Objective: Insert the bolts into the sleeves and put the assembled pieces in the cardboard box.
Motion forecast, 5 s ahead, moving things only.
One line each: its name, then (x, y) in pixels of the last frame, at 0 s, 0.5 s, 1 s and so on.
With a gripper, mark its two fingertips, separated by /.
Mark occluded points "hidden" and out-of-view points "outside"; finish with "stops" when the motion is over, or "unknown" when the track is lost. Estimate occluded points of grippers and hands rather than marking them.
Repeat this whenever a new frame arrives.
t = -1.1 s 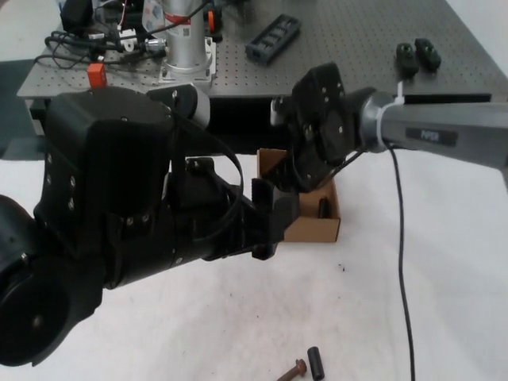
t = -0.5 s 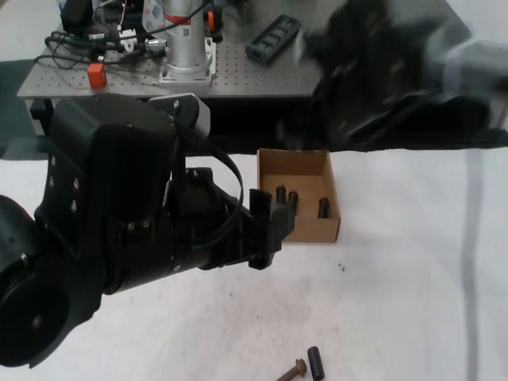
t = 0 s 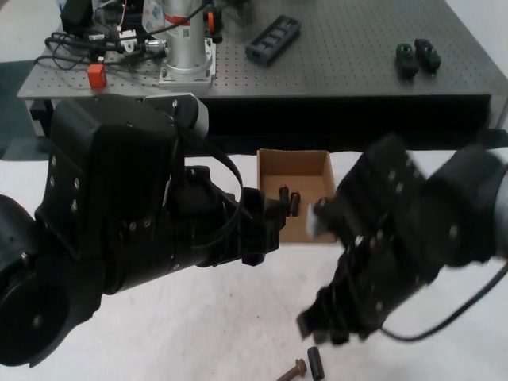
rusty brown bolt: (287, 376) (287, 377) (298, 379) (302, 379) (302, 379) hidden hidden (333, 177) (338, 175) (340, 173) (344, 177)
black sleeve: (316, 364) (316, 364) hidden hidden hidden hidden hidden (369, 340) (349, 283) (340, 245) (344, 223)
left gripper: (283, 206)/(275, 225) (283, 207)/(275, 226) (280, 217)/(272, 236) (284, 264)/(277, 284) (308, 343)/(280, 346) (312, 379)/(288, 375) (306, 379)/(294, 379) (342, 217)/(340, 228) (348, 169)/(347, 193) (346, 164)/(345, 193) (352, 167)/(345, 198)
right gripper: (316, 335)/(340, 340) (308, 371)/(327, 371) (315, 369)/(329, 370) (365, 352)/(378, 357) (441, 339)/(453, 344) (471, 339)/(483, 344) (470, 339)/(482, 345) (387, 334)/(390, 348) (346, 277)/(344, 293) (336, 239)/(334, 255) (340, 218)/(338, 233)

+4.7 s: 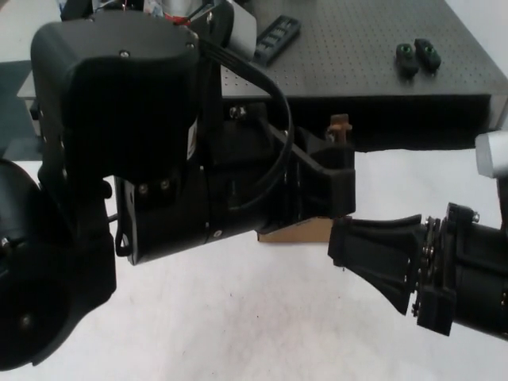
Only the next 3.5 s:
rusty brown bolt: (340, 171) (348, 180) (351, 213) (301, 167) hidden (302, 210) (309, 211) (310, 211)
black sleeve: (341, 239) (346, 213) (350, 206) (300, 161) hidden (303, 208) (311, 209) (311, 210)
left gripper: (346, 163)/(345, 192) (356, 170)/(345, 202) (298, 137)/(303, 167) (160, 159)/(198, 220) (121, 284)/(136, 361) (128, 346)/(127, 379) (146, 376)/(146, 379) outside
right gripper: (337, 233)/(335, 248) (342, 208)/(340, 223) (344, 199)/(348, 212) (291, 167)/(302, 172) (289, 196)/(303, 199) (302, 184)/(319, 201) (402, 290)/(423, 351) (415, 353)/(432, 374)

